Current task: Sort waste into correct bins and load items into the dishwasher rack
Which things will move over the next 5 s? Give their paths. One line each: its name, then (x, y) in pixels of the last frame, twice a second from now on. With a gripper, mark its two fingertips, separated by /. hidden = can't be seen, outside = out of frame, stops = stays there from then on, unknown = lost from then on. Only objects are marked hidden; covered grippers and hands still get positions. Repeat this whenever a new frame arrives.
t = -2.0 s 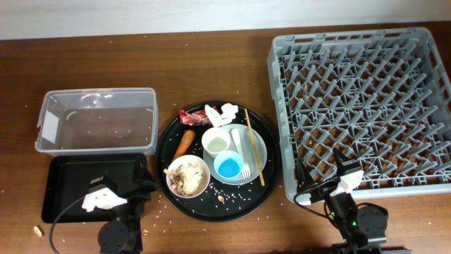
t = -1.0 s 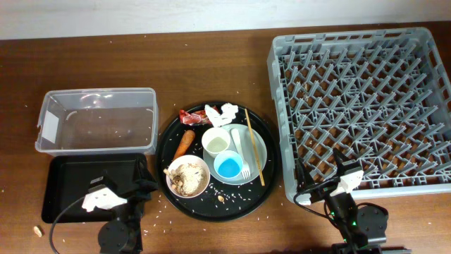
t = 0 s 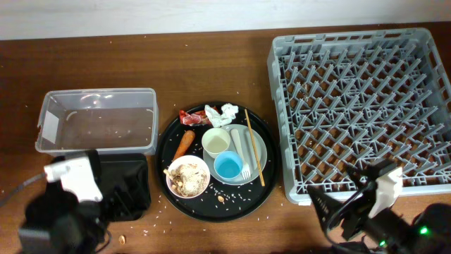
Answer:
blue cup: (228, 165) (228, 165) (228, 165) (227, 166) (230, 152) (231, 141) (224, 145) (222, 156) (264, 160) (320, 152) (358, 155)
robot's left gripper: (103, 173)/(146, 165) (127, 162)/(162, 155) (197, 162)/(213, 161) (209, 165)/(217, 165) (217, 160)/(217, 160) (218, 138)/(218, 138) (212, 142)/(212, 142) (216, 147)/(216, 147) (231, 147)/(231, 147) (220, 124)/(231, 148) (199, 128)/(218, 140)
robot's right gripper: (309, 187)/(345, 169) (300, 185)/(334, 183) (312, 168)/(353, 165) (310, 170)/(351, 168) (305, 167)/(344, 165) (239, 177)/(251, 143) (238, 176)/(250, 138) (246, 189)/(244, 147) (246, 188)/(246, 151) (259, 177)/(266, 156) (381, 166)/(402, 178)

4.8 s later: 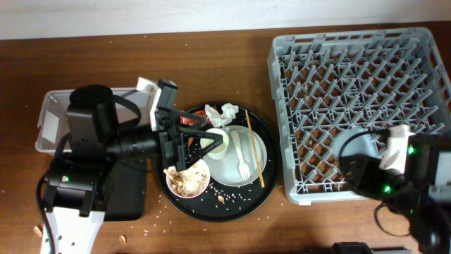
blue cup: (354, 147) (365, 165) (371, 174) (373, 176) (373, 176) (373, 176) (373, 176) hidden (373, 176) stops
white cup: (215, 143) (215, 143) (215, 143) (216, 143) (219, 134) (229, 132) (237, 146) (285, 132) (387, 140) (413, 163) (412, 171)
robot's left gripper: (205, 121)/(221, 138) (194, 127)/(216, 139) (189, 143)/(222, 150) (201, 142)/(205, 142) (200, 135)/(200, 135) (220, 122)/(220, 122) (224, 132)/(224, 132) (219, 113)/(227, 138) (195, 137)/(226, 152) (174, 153)/(211, 172) (171, 154)/(209, 174)
robot's right gripper: (343, 162)/(364, 167) (365, 164)/(392, 179) (359, 141)/(395, 158) (355, 147)/(392, 163) (352, 146)/(387, 160) (294, 172)/(302, 148) (256, 170)/(253, 143) (273, 156)/(280, 139) (395, 147)/(411, 160) (416, 157)/(430, 173) (409, 139)/(431, 169)

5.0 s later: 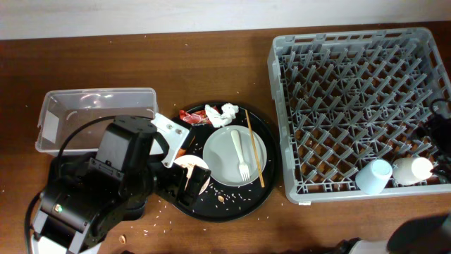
wooden chopstick: (254, 148) (254, 148) (254, 148) (253, 148) (260, 137) (274, 131) (290, 129) (296, 129) stops
white plastic fork: (240, 155) (240, 155) (240, 155) (240, 155) (240, 155) (240, 155) (240, 155) (242, 162) (244, 167) (243, 166) (252, 139)
grey plate: (235, 155) (235, 155) (235, 155) (235, 155) (235, 155) (235, 155) (235, 155) (238, 161) stops
robot's left gripper: (171, 154)/(209, 174) (157, 145)/(198, 153) (120, 159)/(165, 154) stops
robot's right gripper: (409, 139)/(431, 169) (342, 147)/(369, 149) (250, 161)/(269, 156) (250, 156)/(255, 154) (258, 151)/(259, 151) (302, 121)/(302, 121) (248, 138)/(267, 132) (238, 165)/(246, 163) (239, 160)/(246, 158) (237, 183)/(251, 181) (243, 170)/(248, 170)

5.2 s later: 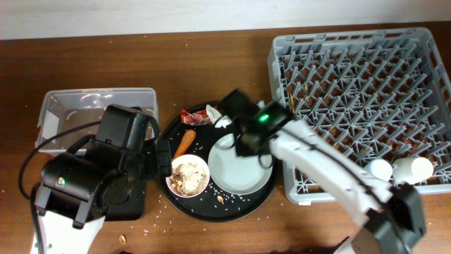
white plastic fork: (259, 121) (292, 119) (292, 119) (292, 119) (292, 119) hidden (294, 121) stops
grey plate: (240, 163) (240, 163) (240, 163) (240, 163) (240, 164) (240, 153) (249, 124) (333, 83) (348, 75) (344, 76) (341, 76)
robot's right gripper: (251, 146)/(257, 145) (288, 123)/(305, 121) (310, 110)/(338, 107) (251, 168)/(270, 162) (257, 149)/(271, 144) (261, 148)/(261, 148) (273, 107)/(273, 107) (380, 64)/(380, 64) (389, 61)/(389, 61) (365, 80)/(365, 80) (379, 66)/(379, 65)

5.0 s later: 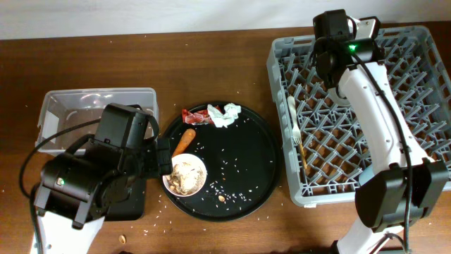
grey plate: (341, 76) (331, 87) (320, 96) (321, 99) (329, 97) (337, 96) stops
robot's left gripper: (119, 158)/(164, 152) (119, 158)/(164, 152) (119, 158)/(164, 152) (119, 158)/(164, 152) (119, 158)/(164, 152) (119, 158)/(164, 152) (119, 158)/(164, 152) (119, 158)/(164, 152) (103, 173)/(151, 174) (134, 141)/(178, 141) (208, 111)/(232, 116)
robot's right gripper: (379, 66)/(379, 65) (360, 74)/(368, 73) (350, 69)/(385, 72) (346, 136)/(372, 135) (285, 104)/(285, 104) (339, 97)/(339, 97) (360, 94)/(379, 98) (382, 175)/(435, 182) stops

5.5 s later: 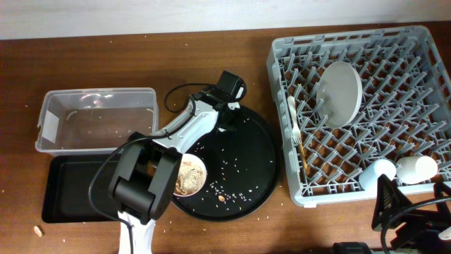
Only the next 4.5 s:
crumpled white napkin: (224, 115) hidden (129, 133) (128, 133) (128, 133) (128, 133) hidden (128, 133) stops
red wrapper: hidden (201, 122) (201, 122) hidden (200, 115) hidden (132, 139) stops
robot's left gripper: (228, 119)/(230, 119) (217, 107)/(217, 107) (116, 106)/(128, 104) (207, 110)/(225, 116) (217, 123)/(220, 124) (204, 99)/(204, 99) (132, 112)/(151, 113) (190, 136)/(203, 140) (181, 132)/(192, 136) (187, 126)/(190, 127)

